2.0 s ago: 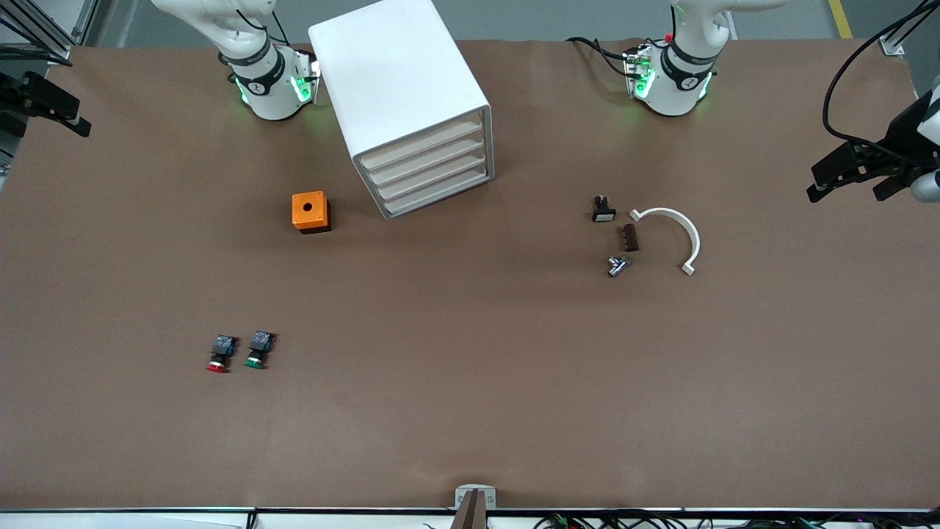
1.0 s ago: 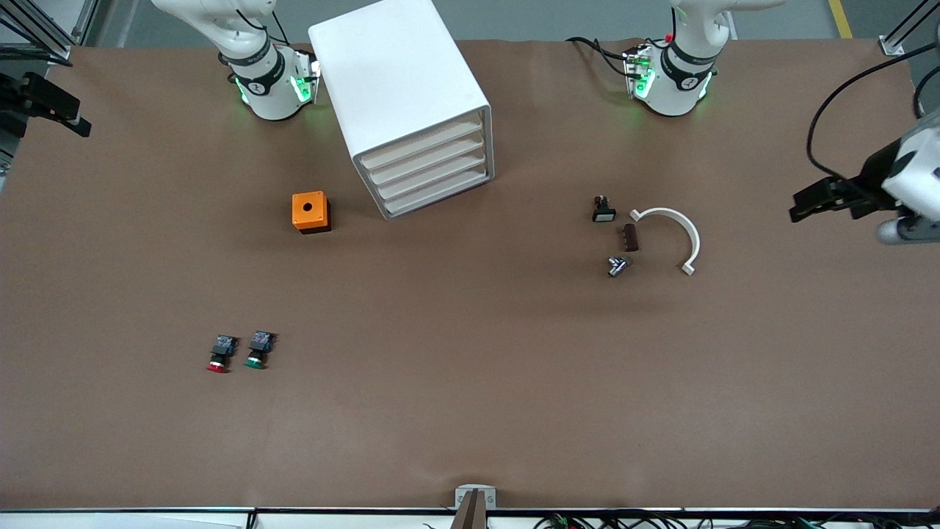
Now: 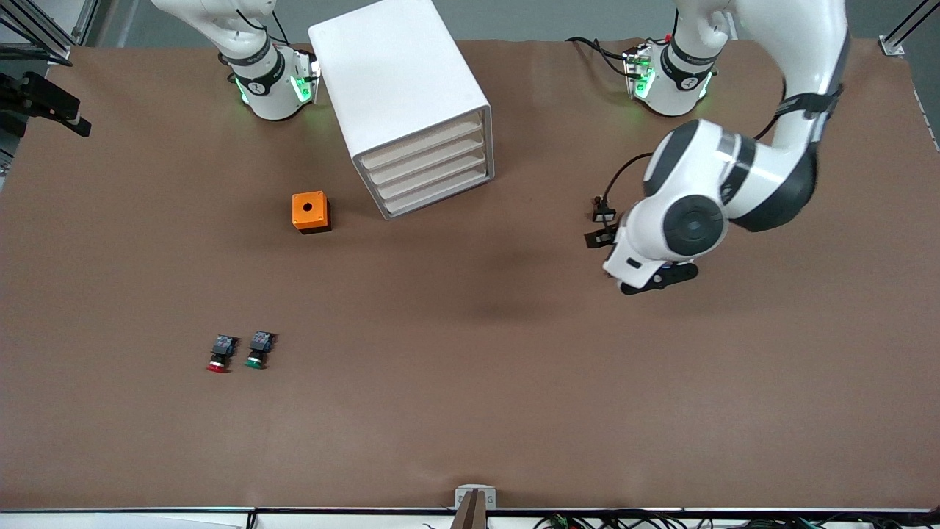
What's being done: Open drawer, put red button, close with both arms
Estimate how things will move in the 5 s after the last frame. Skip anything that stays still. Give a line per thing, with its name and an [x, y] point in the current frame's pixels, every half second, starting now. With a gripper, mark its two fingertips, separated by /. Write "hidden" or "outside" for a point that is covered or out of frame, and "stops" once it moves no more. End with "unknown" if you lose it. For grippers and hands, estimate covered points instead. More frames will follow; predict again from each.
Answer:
white cabinet drawer: [408, 115] [408, 115] [408, 115] [408, 115] [408, 115] [408, 115] [408, 115] [409, 115] [412, 124] [416, 132] [423, 147]
robot's left gripper: [598, 236]/[643, 223] [533, 221]/[569, 194] [487, 200]/[512, 165] [467, 197]/[477, 161] [466, 193]/[470, 166] [465, 175]/[465, 157] [459, 161]/[458, 149] [450, 142]/[448, 132] [448, 137]/[447, 134] [452, 146]/[452, 144] [460, 163]/[460, 161]
robot's right gripper: [27, 132]/[87, 131] [26, 131]/[87, 131] [20, 132]/[82, 132] [59, 175]/[114, 175] [68, 209]/[122, 210] [88, 245]/[139, 247] [127, 285]/[171, 292] [145, 309]/[186, 318] [154, 318]/[193, 328] [172, 325]/[208, 336] [187, 332]/[221, 345]

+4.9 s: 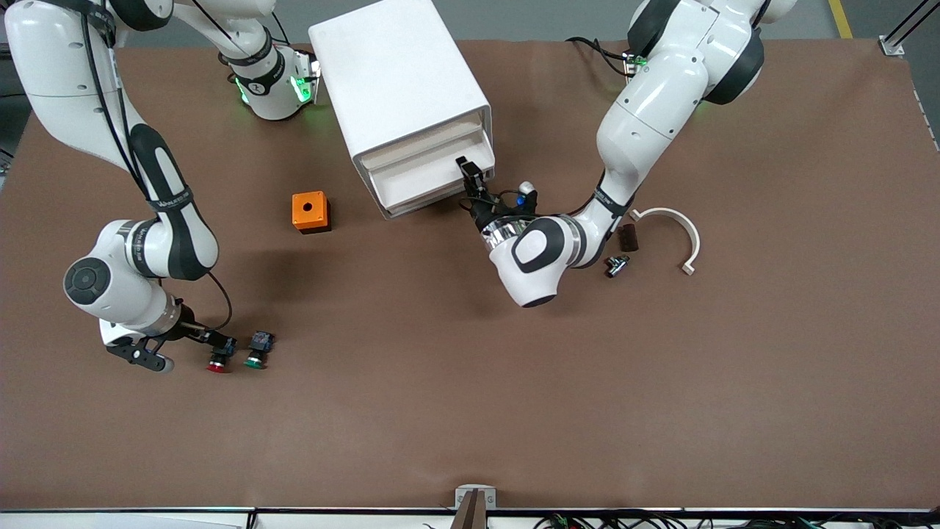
red push button: [222, 353] [222, 353] [222, 352] [223, 350] [233, 335] [284, 281] [357, 229] [406, 207] [430, 196] [440, 195] [441, 195]
white cabinet drawer: [421, 144] [427, 157] [432, 169] [436, 175] stops
robot's left gripper: [458, 158]/[458, 156] [469, 176]/[468, 173] [475, 185]/[475, 182] [483, 195]/[482, 192] [479, 208]/[482, 188] [473, 232]/[491, 199] [478, 248]/[505, 215] [490, 270]/[524, 244] [494, 279]/[533, 259] [487, 286]/[526, 266] [476, 276]/[516, 259]
robot's right gripper: [186, 331]/[220, 344] [188, 336]/[222, 349] [200, 336]/[234, 348] [212, 340]/[230, 346] [223, 325]/[239, 331] [282, 254]/[297, 267] [373, 203]/[386, 218] [420, 187]/[430, 203] [439, 179]/[447, 195] [446, 173]/[455, 195] [408, 169]/[431, 206]

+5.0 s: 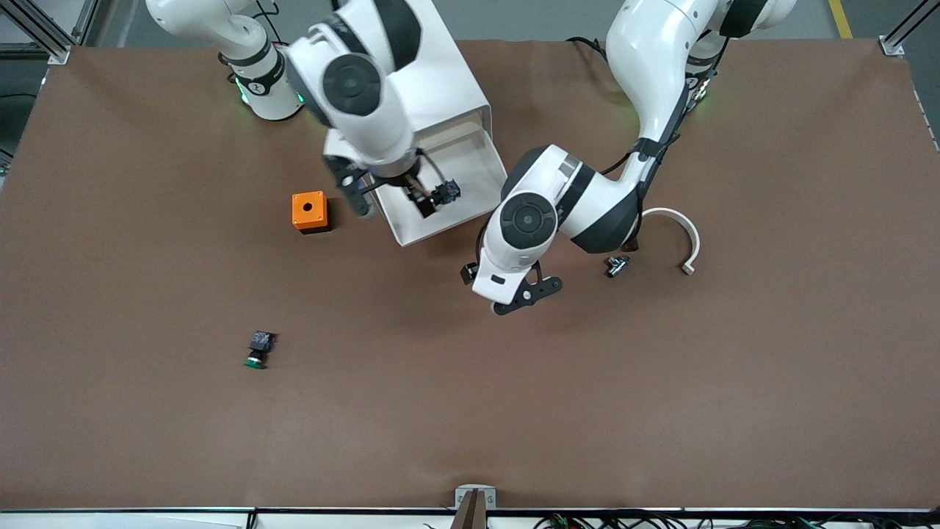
white cabinet drawer: [438, 179] [438, 179] [436, 176] [434, 172] [425, 153] [408, 115] stops
robot's left gripper: [476, 275]/[516, 258] [467, 264]/[506, 245] [463, 255]/[500, 236] [446, 235]/[484, 219] [428, 211]/[465, 197] [410, 183]/[447, 171] [407, 180]/[443, 167] [410, 191]/[447, 176] [439, 235]/[474, 214] [461, 260]/[495, 235] [485, 254]/[525, 234]
robot's right gripper: [404, 170]/[428, 207] [264, 197]/[305, 226] [136, 205]/[190, 218] [105, 211]/[160, 214] [74, 209]/[134, 213] [56, 182]/[119, 187] [36, 153]/[102, 159] [53, 137]/[115, 142] [62, 131]/[122, 137] [61, 138]/[120, 143] [51, 143]/[110, 149]

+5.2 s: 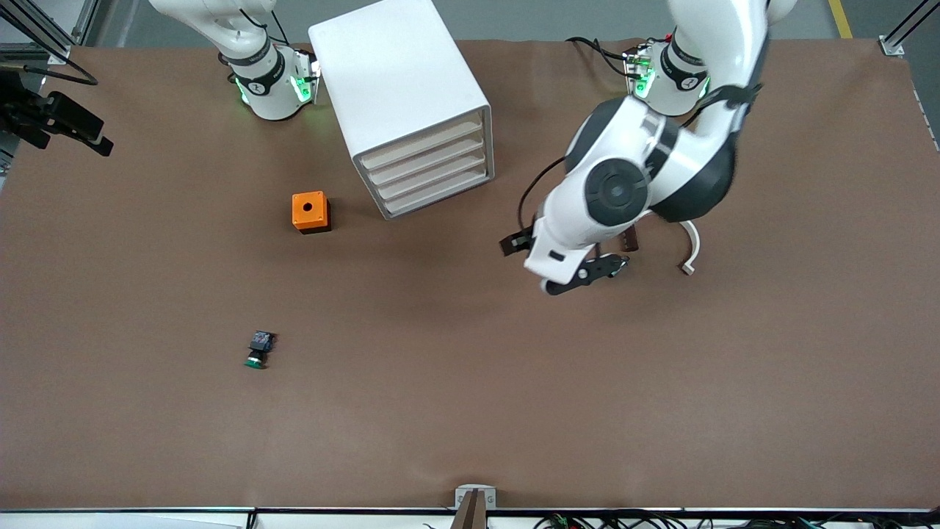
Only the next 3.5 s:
robot's left gripper: [513, 246]/[557, 229] [634, 211]/[689, 205] [742, 190]/[797, 192] [762, 202]/[815, 202] [768, 208]/[824, 208] [810, 202]/[871, 200] [837, 192]/[900, 189] [837, 193]/[900, 190]

